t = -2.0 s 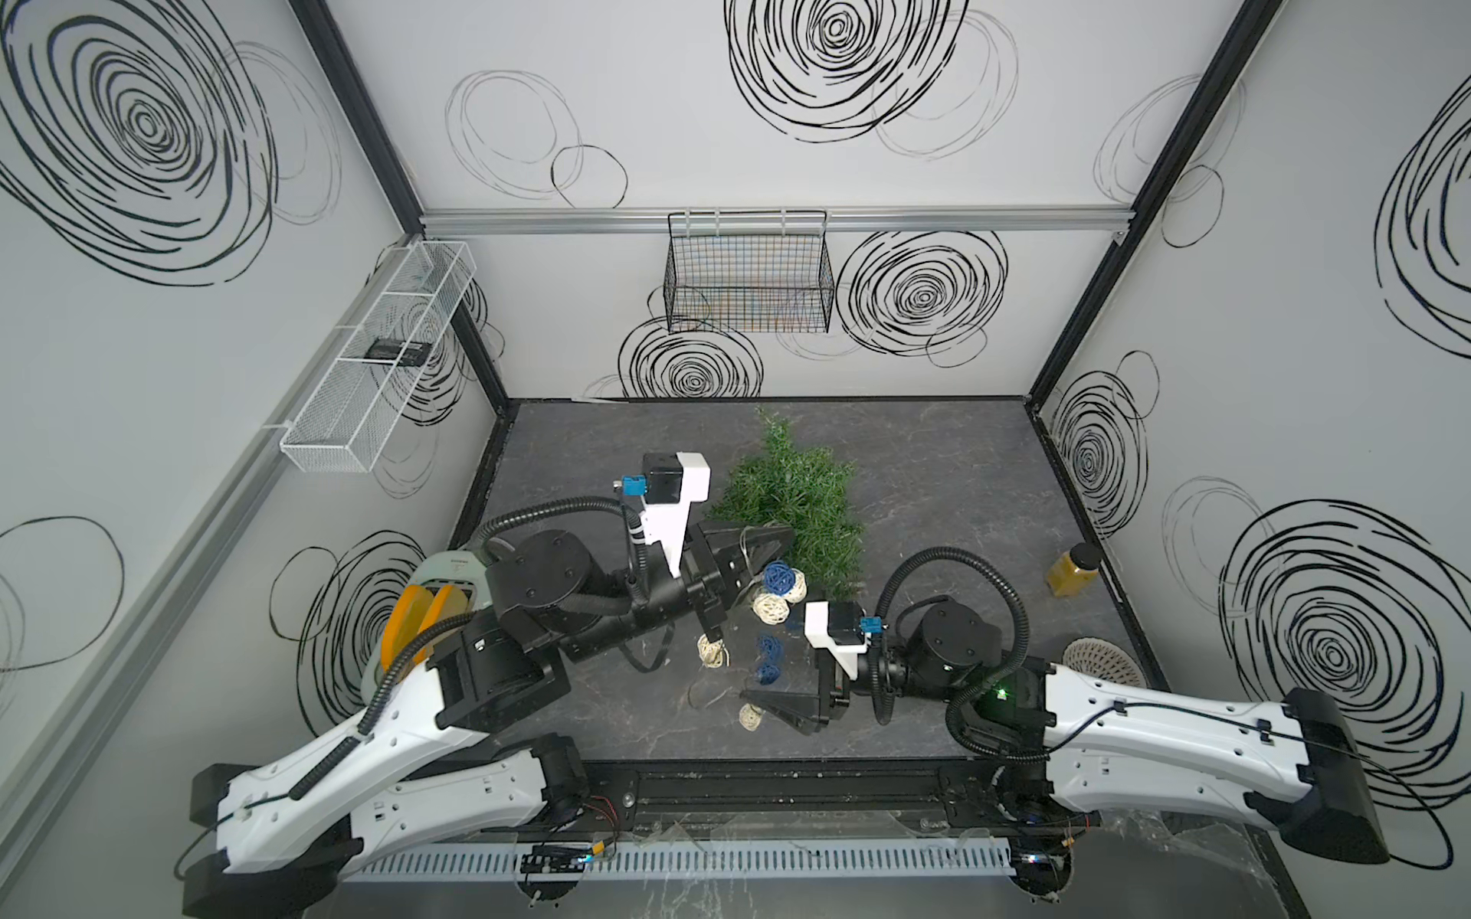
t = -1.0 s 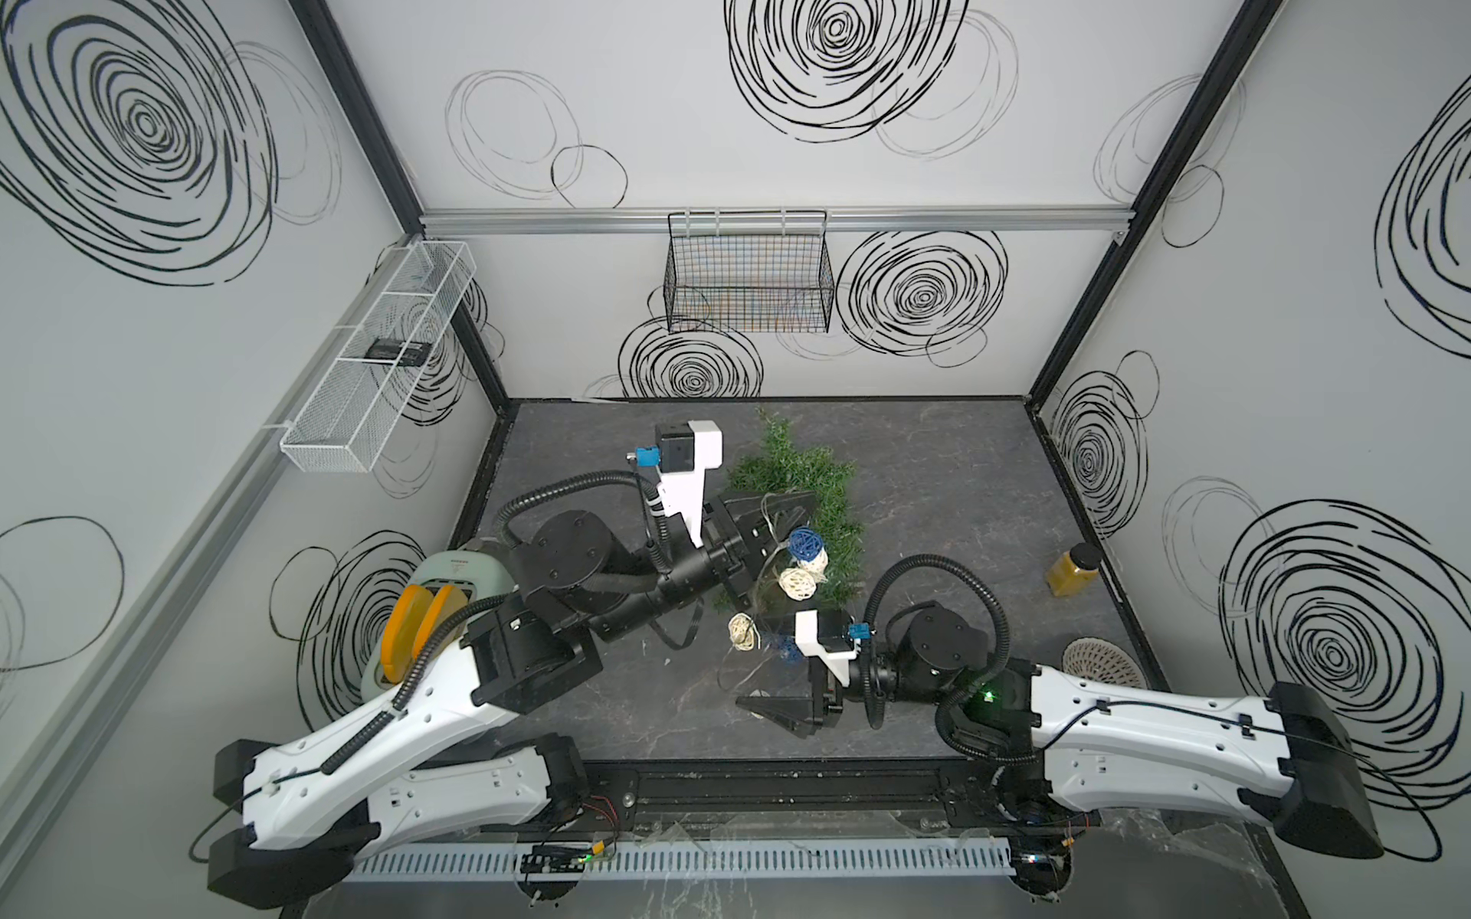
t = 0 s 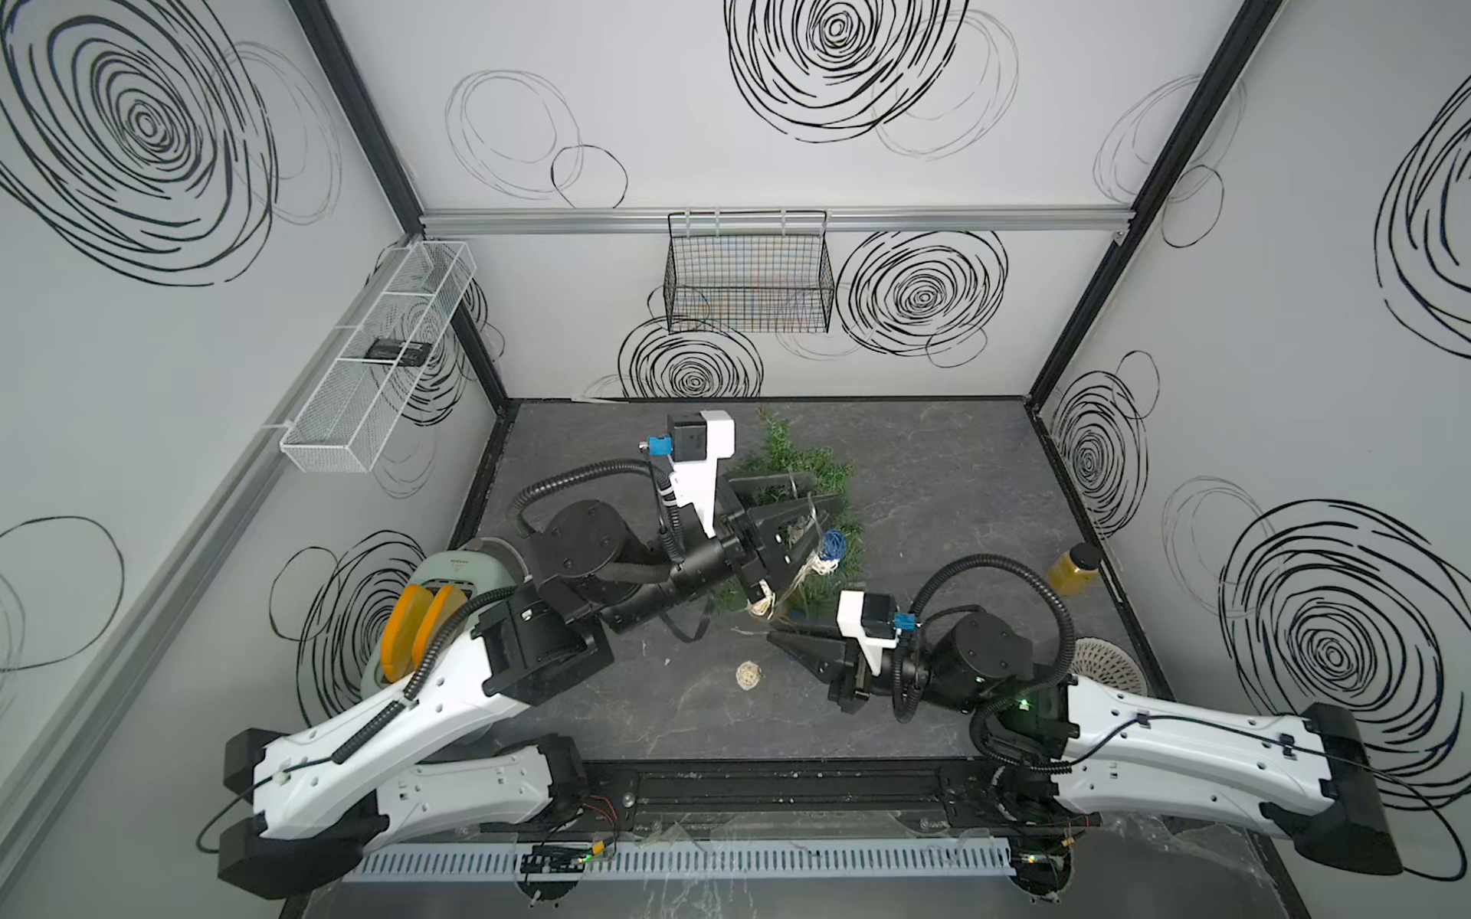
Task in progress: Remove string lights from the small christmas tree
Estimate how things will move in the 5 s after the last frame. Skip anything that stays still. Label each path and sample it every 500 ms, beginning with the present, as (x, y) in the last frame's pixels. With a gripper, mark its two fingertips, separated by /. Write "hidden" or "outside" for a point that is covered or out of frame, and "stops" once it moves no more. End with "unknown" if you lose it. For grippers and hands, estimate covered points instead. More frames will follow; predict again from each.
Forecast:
string lights with blue and cream balls: (793, 584) (802, 558) (812, 576) (830, 579) (861, 562) (891, 545) (924, 524) (948, 510) (926, 539) (906, 572) (907, 576)
robot's left gripper: (814, 477)/(839, 502) (768, 465)/(821, 500) (749, 491)/(798, 534) (781, 519)/(816, 575) (804, 608)/(824, 662) (748, 568)/(781, 620) (719, 545)/(762, 589) (702, 540)/(747, 584) (701, 545)/(746, 587) stops
robot's right gripper: (768, 638)/(770, 626) (826, 584)/(831, 574) (871, 545)/(877, 536) (875, 550)/(881, 539) (936, 515)/(942, 505) (982, 449)/(992, 442) (1066, 357)/(1080, 357) (1127, 346)/(1139, 350) (999, 434)/(1006, 437) (940, 498)/(970, 519) (950, 497)/(992, 533)

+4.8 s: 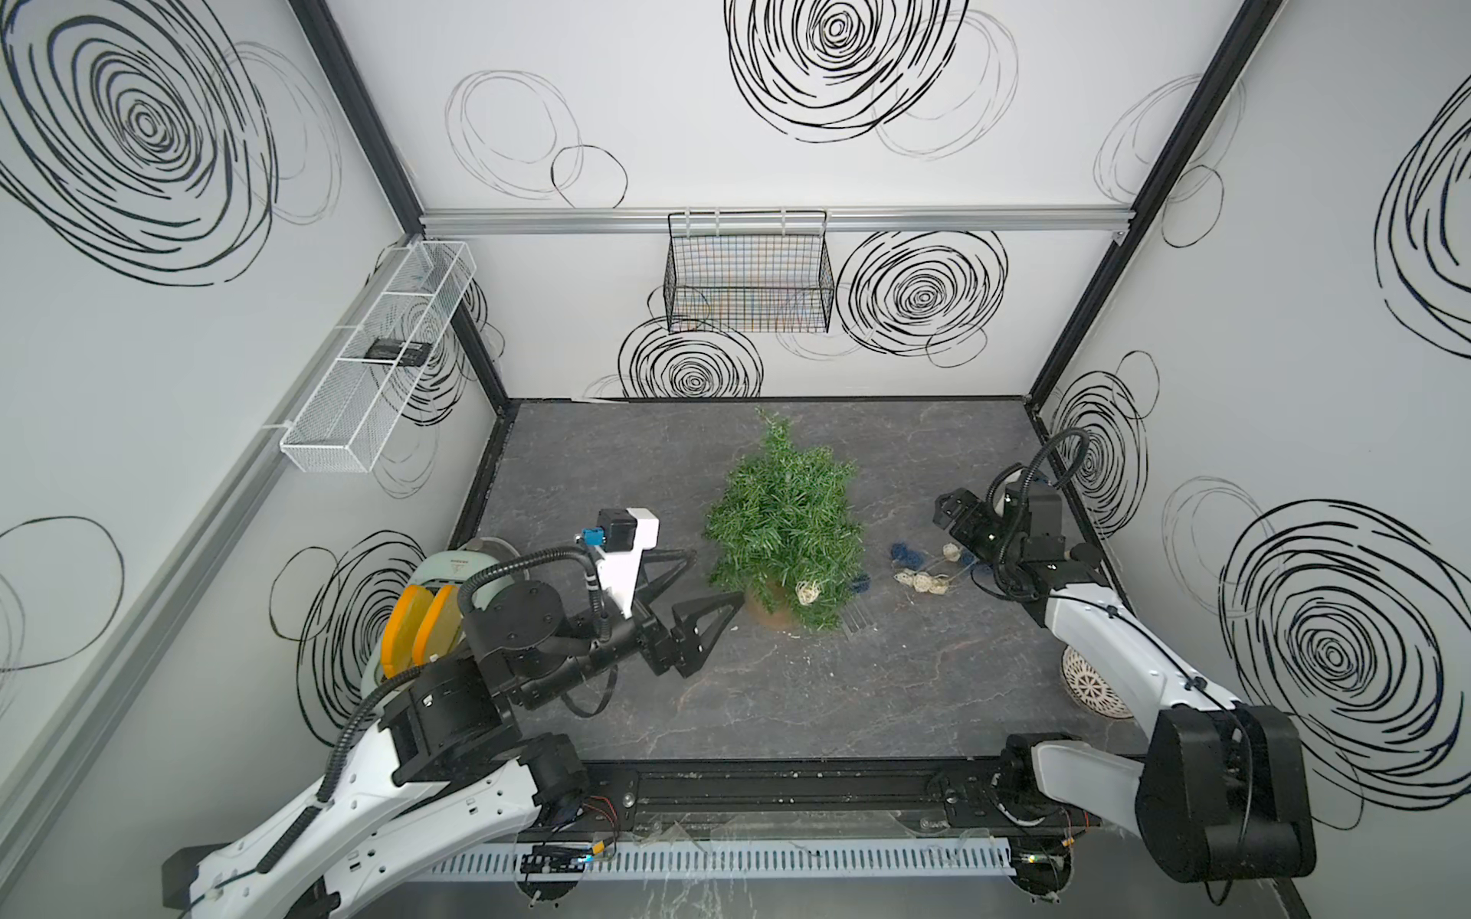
robot's left gripper: (697, 554)/(743, 594) (694, 552)/(739, 590) (689, 556)/(734, 593) (688, 557)/(732, 591) (680, 554)/(723, 587) (677, 554)/(720, 587) (675, 552)/(719, 584) (662, 542)/(709, 567) (640, 534)/(692, 547) (567, 505)/(628, 492) (568, 524)/(626, 519)
robot's right gripper: (940, 500)/(981, 532) (912, 501)/(952, 522) (847, 605)/(883, 589) (831, 601)/(865, 580) (829, 587)/(839, 579) (840, 574)/(842, 572) (922, 542)/(925, 542) (939, 549)/(940, 550) (906, 499)/(949, 521) (908, 488)/(955, 504) (918, 491)/(966, 507)

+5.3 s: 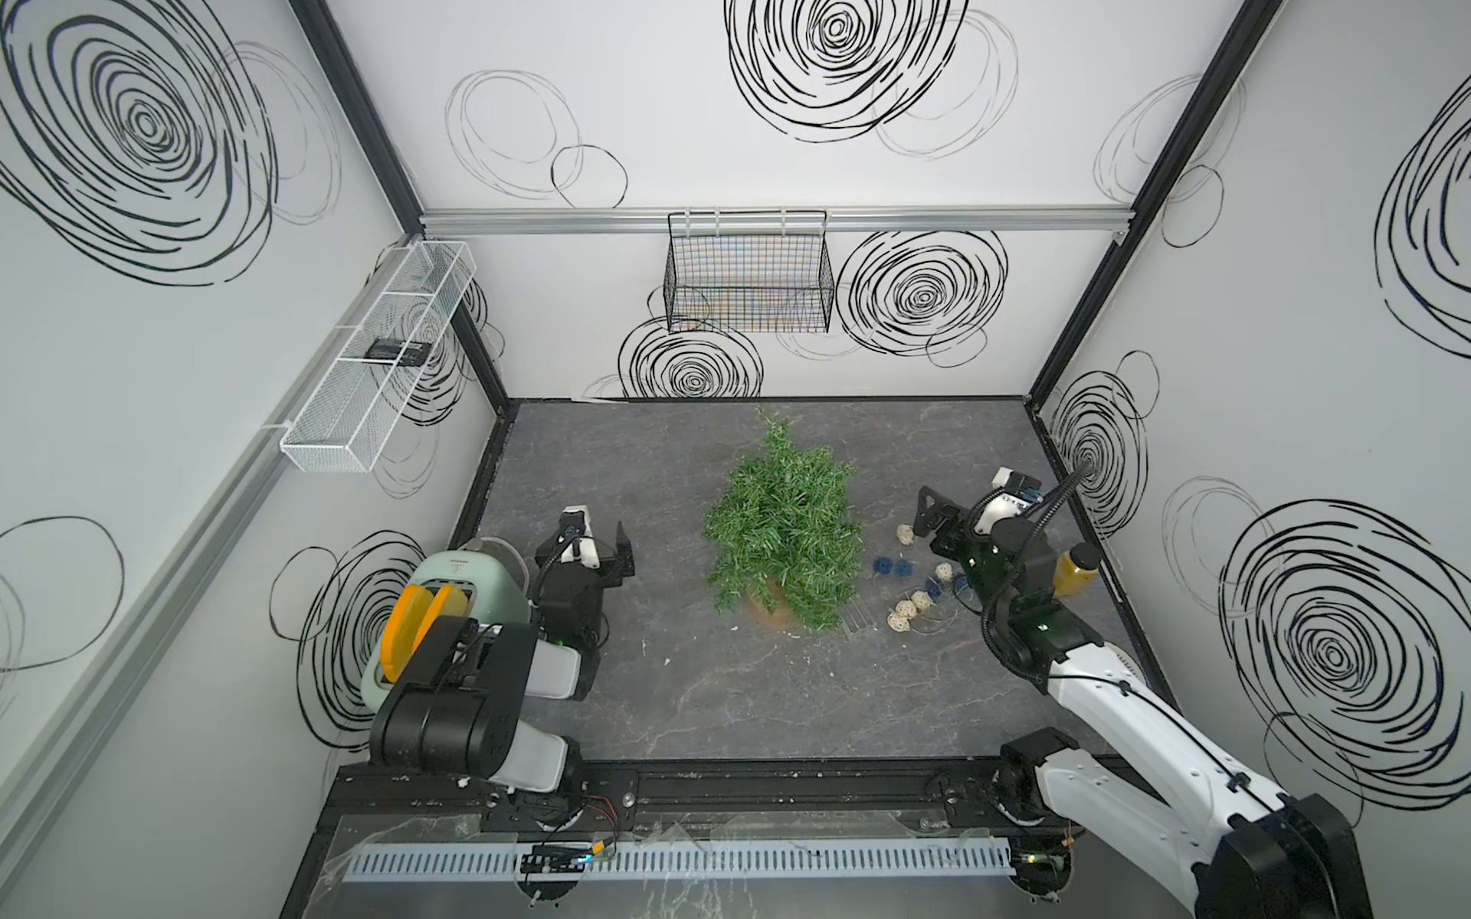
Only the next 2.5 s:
robot's right gripper: (923, 490)/(971, 510) (964, 486)/(1019, 509) (958, 525)/(1015, 536) (948, 523)/(1003, 528) stops

